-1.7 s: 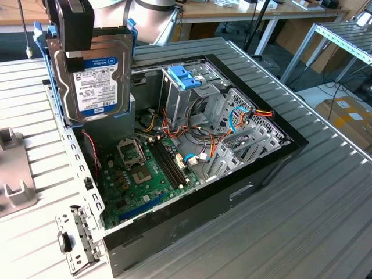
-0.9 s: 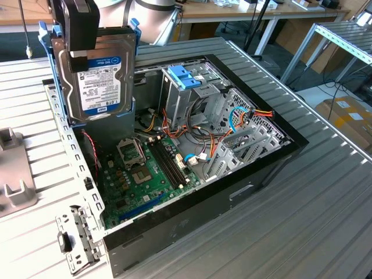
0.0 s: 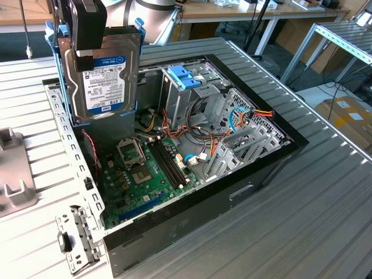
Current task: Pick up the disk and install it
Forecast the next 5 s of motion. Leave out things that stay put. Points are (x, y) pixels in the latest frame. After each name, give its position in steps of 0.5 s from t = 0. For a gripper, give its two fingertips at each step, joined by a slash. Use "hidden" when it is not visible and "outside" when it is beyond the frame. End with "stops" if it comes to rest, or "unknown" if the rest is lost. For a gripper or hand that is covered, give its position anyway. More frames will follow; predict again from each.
hard disk in blue caddy: (101, 75) (103, 75) (105, 74) (108, 74) (111, 74) (114, 73) (116, 73) (119, 72) (121, 72) (123, 71) (126, 71)
gripper: (82, 59)/(88, 71) (84, 59)/(91, 71) (87, 58)/(94, 70) (90, 58)/(96, 70) (93, 57)/(100, 69) (96, 57)/(103, 69) (99, 56)/(106, 68) (102, 56)/(109, 68) (104, 56)/(111, 67) (106, 55)/(113, 67) (109, 55)/(116, 66)

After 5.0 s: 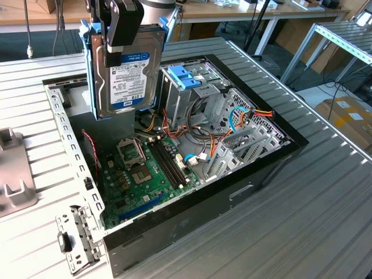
hard disk in blue caddy: (126, 71) (128, 71) (130, 70) (132, 70) (134, 69) (136, 69) (138, 69) (140, 68) (143, 68) (145, 67) (146, 67)
gripper: (109, 55)/(116, 66) (111, 55)/(119, 66) (113, 54)/(121, 65) (115, 54)/(123, 65) (117, 54)/(125, 65) (120, 53)/(127, 64) (122, 53)/(129, 64) (124, 53)/(131, 64) (126, 52)/(134, 63) (129, 52)/(136, 63) (131, 52)/(139, 62)

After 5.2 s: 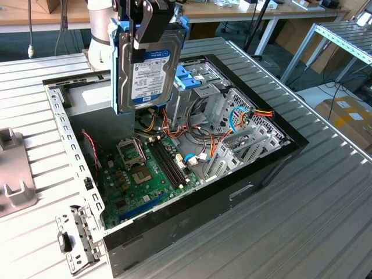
hard disk in blue caddy: (147, 67) (149, 67) (151, 66) (153, 66) (155, 66) (159, 65) (161, 65) (164, 65) (166, 65) (168, 65) (169, 67)
gripper: (132, 52)/(139, 62) (133, 51)/(141, 62) (135, 51)/(143, 62) (137, 51)/(145, 61) (140, 50)/(147, 61) (143, 50)/(151, 60) (146, 50)/(154, 60) (149, 49)/(157, 59) (151, 50)/(159, 60) (153, 50)/(161, 61) (155, 52)/(163, 62)

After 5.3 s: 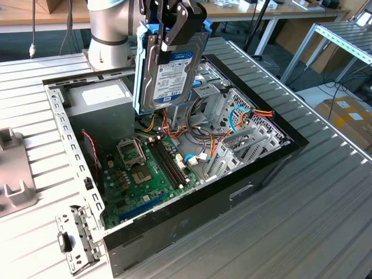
hard disk in blue caddy: (170, 68) (173, 70) (175, 73) (183, 80) (184, 80) (186, 79) (188, 79) (190, 79) (191, 79) stops
gripper: (156, 53)/(164, 63) (158, 55)/(167, 66) (161, 58)/(169, 68) (168, 63)/(177, 75) (170, 63)/(179, 75) (172, 63)/(181, 75) (174, 63)/(182, 75) (175, 63)/(184, 74) (177, 63)/(186, 74) stops

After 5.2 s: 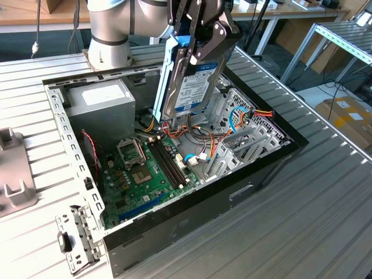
hard disk in blue caddy: (195, 78) (196, 78) (198, 78) (200, 78) (203, 78) (207, 82) (210, 85) (213, 87) (216, 90) (220, 92) (223, 94)
gripper: (181, 63)/(190, 74) (182, 63)/(192, 74) (184, 63)/(193, 74) (186, 63)/(195, 75) (190, 63)/(200, 75) (194, 66)/(203, 77) (198, 69)/(207, 81) (201, 72)/(210, 84) (205, 74)/(215, 86) (208, 76)/(218, 89) (212, 79)/(222, 91)

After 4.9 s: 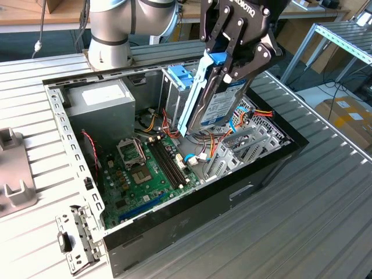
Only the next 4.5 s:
hard disk in blue caddy: (223, 94) (225, 95) (228, 96) (230, 97) (233, 98) (234, 99) (237, 100) (239, 101) (242, 102) (243, 103)
gripper: (211, 78)/(221, 91) (214, 80)/(224, 92) (216, 81)/(227, 93) (219, 81)/(229, 94) (220, 82)/(231, 94) (223, 83)/(233, 95) (225, 84)/(235, 96) (228, 85)/(238, 98) (230, 86)/(240, 99) (233, 87)/(243, 100)

